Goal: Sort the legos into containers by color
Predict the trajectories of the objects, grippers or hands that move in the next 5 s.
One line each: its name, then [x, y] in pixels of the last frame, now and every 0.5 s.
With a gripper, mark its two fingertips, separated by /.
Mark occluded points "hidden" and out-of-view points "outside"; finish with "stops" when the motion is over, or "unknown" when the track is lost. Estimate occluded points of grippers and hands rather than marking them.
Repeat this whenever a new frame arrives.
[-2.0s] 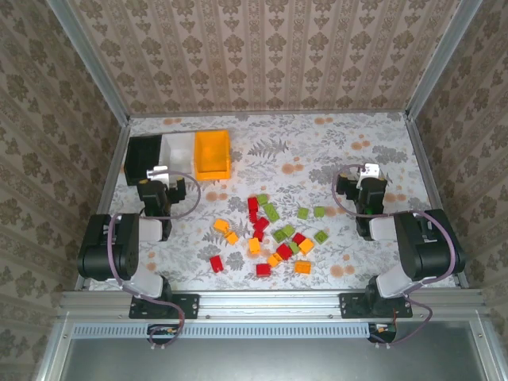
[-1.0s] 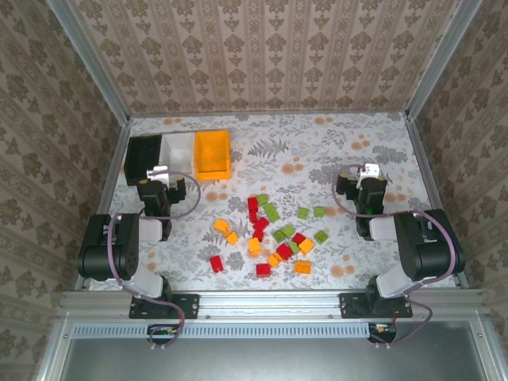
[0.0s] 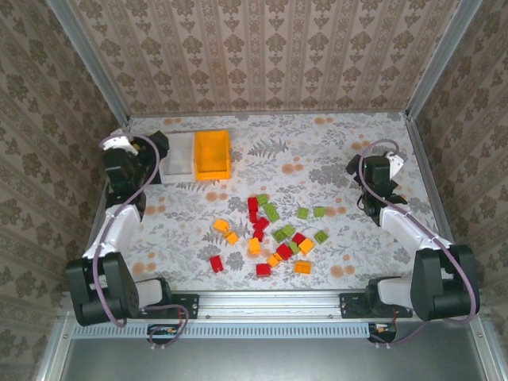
black, white and orange three-bin tray: [179, 156] [179, 156] [179, 156] [197, 159] [229, 166] [242, 170] [243, 170] [258, 165] [262, 166] [259, 184] [260, 175]
green square lego brick: [262, 199] [262, 199] [262, 199] [262, 199] [262, 200] [263, 202] [263, 202] [272, 198] [275, 199] [273, 217] [273, 217]
red lego brick: [252, 204] [252, 204] [252, 204] [252, 204] [252, 204] [252, 205] [252, 205] [252, 205] [252, 205] [250, 219] [250, 219]
long green lego brick: [271, 212] [271, 212] [271, 212] [271, 212] [271, 212] [271, 212] [271, 212] [271, 213] [273, 214] [276, 229] [276, 229]
small red lego brick: [253, 217] [253, 217] [253, 217] [253, 217] [253, 217] [253, 217] [253, 217] [253, 217] [253, 217] [247, 230] [247, 230]
robot's left gripper: [137, 145]/[159, 133] [173, 140]/[198, 133] [186, 157]/[203, 155] [207, 161]/[213, 161] [244, 171]/[250, 171] [241, 154]/[269, 153] [198, 152]/[231, 154] [172, 168]/[203, 164] [180, 176]/[210, 173] [178, 180]/[208, 176] [179, 181]/[209, 177]
robot's right gripper: [359, 161]/[382, 178] [338, 169]/[361, 182] [338, 171]/[361, 184] [338, 168]/[360, 179] [331, 173]/[352, 183] [299, 176]/[321, 182] [289, 173]/[303, 177] [304, 170]/[307, 170] [312, 164]/[315, 164] [309, 182]/[312, 182] [310, 174]/[313, 174]

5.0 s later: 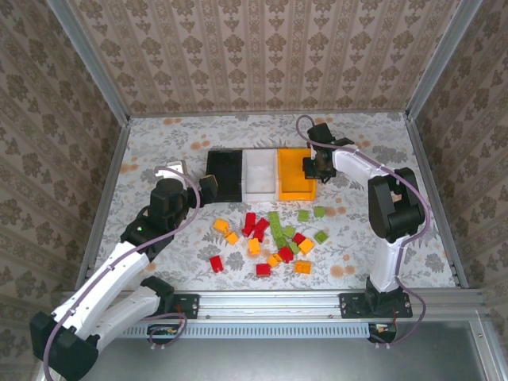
green square lego brick: [319, 212] [319, 212] [319, 212] [319, 212] [320, 212] hidden [302, 177] stops
yellow lego brick: [221, 225] [221, 225] [221, 225] [221, 225] [221, 225] [221, 225] hidden hidden hidden hidden [225, 179]
robot's left gripper: [180, 181]/[209, 177] [183, 183]/[212, 179] [188, 192]/[215, 188] [188, 195]/[215, 191] [189, 197]/[215, 192] [184, 210]/[211, 204] [199, 220]/[226, 218] [212, 224]/[229, 224] [213, 213]/[225, 213] [216, 168]/[228, 167] [220, 162]/[244, 162]
robot's right gripper: [310, 174]/[313, 174] [310, 174]/[325, 174] [319, 201]/[337, 205] [314, 207]/[331, 211] [317, 203]/[324, 204] [297, 164]/[309, 167] [293, 162]/[314, 166] [298, 167]/[320, 171] [302, 171]/[323, 176] [305, 181]/[326, 186] [308, 200]/[329, 205]

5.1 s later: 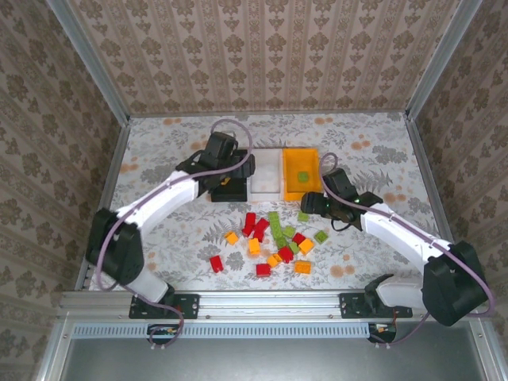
red lego brick: [263, 270] [263, 270] [263, 270] hidden hidden hidden hidden hidden [269, 171] stops
robot's left gripper: [221, 162]/[248, 162] [215, 202]/[243, 205] [184, 223]/[213, 220] [176, 224]/[205, 220] [175, 224]/[204, 220] [175, 224]/[204, 219] [181, 227]/[209, 223] [194, 242]/[219, 241] [209, 264]/[227, 265] [215, 261]/[223, 262] [240, 196]/[248, 197]
robot's right gripper: [306, 204]/[326, 207] [288, 236]/[308, 232] [259, 269]/[272, 255] [253, 275]/[263, 259] [261, 271]/[266, 262] [259, 234]/[266, 228] [259, 175]/[267, 173] [256, 173]/[275, 170] [271, 185]/[291, 183] [280, 189]/[301, 189] [291, 196]/[311, 197]

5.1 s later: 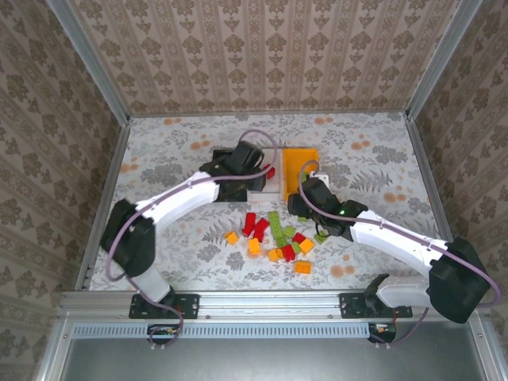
green square lego brick: [303, 216] hidden hidden hidden hidden hidden [293, 183] stops
robot's left gripper: [252, 178]/[260, 179] [263, 169]/[278, 172] [255, 170]/[283, 176] [216, 207]/[244, 208] [208, 216]/[236, 215] [205, 218]/[233, 216] [203, 220]/[231, 217] [204, 220]/[231, 217] [200, 224]/[227, 221] stops
robot's right gripper: [294, 200]/[315, 201] [298, 205]/[319, 206] [300, 215]/[319, 216] [301, 213]/[314, 214] [305, 208]/[313, 209] [301, 169]/[309, 171] [293, 168]/[310, 171] [309, 196]/[328, 201] [313, 229]/[332, 233] [316, 238]/[331, 241] [311, 218]/[322, 220]

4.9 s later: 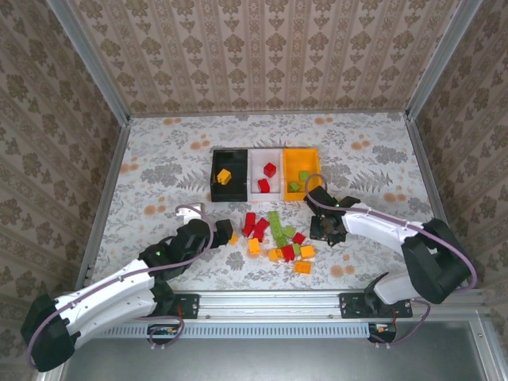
small yellow lego brick: [231, 237] [231, 237] [231, 237] [231, 237] hidden hidden hidden [235, 183] stops
robot's left gripper: [199, 225]/[225, 222] [199, 225]/[225, 221] [195, 223]/[222, 219] [218, 230]/[240, 231] [224, 235]/[237, 235] [223, 232]/[232, 232] [224, 176]/[233, 176] [225, 171]/[243, 172] [234, 168]/[263, 173] [211, 213]/[239, 216] [204, 219]/[231, 219]
robot's right gripper: [317, 234]/[328, 236] [298, 175]/[309, 177] [293, 165]/[312, 168] [296, 177]/[315, 180] [297, 177]/[317, 180] [299, 177]/[319, 180] [303, 184]/[323, 188] [304, 185]/[324, 189] [300, 194]/[319, 196] [274, 216]/[291, 214] [268, 212]/[284, 210]

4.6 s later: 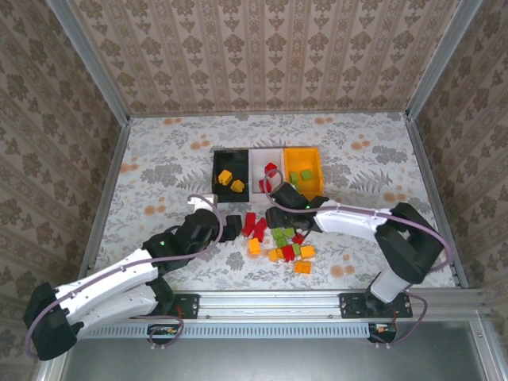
red lego brick: [250, 219] [250, 219] [250, 219] [250, 219] [250, 219] [250, 219] hidden hidden hidden hidden [260, 172]
robot's left gripper: [208, 216]/[236, 217] [204, 220]/[231, 219] [203, 220]/[231, 219] [203, 220]/[230, 219] [202, 220]/[230, 219] [214, 221]/[239, 223] [239, 214]/[257, 219] [245, 217]/[252, 220] [263, 177]/[271, 179] [260, 166]/[274, 170] [249, 183]/[273, 191]
robot's right gripper: [272, 217]/[289, 215] [267, 212]/[284, 210] [272, 214]/[282, 213] [288, 188]/[296, 188] [298, 171]/[307, 172] [291, 169]/[311, 172] [296, 177]/[316, 180] [297, 174]/[317, 178] [307, 190]/[326, 195] stops

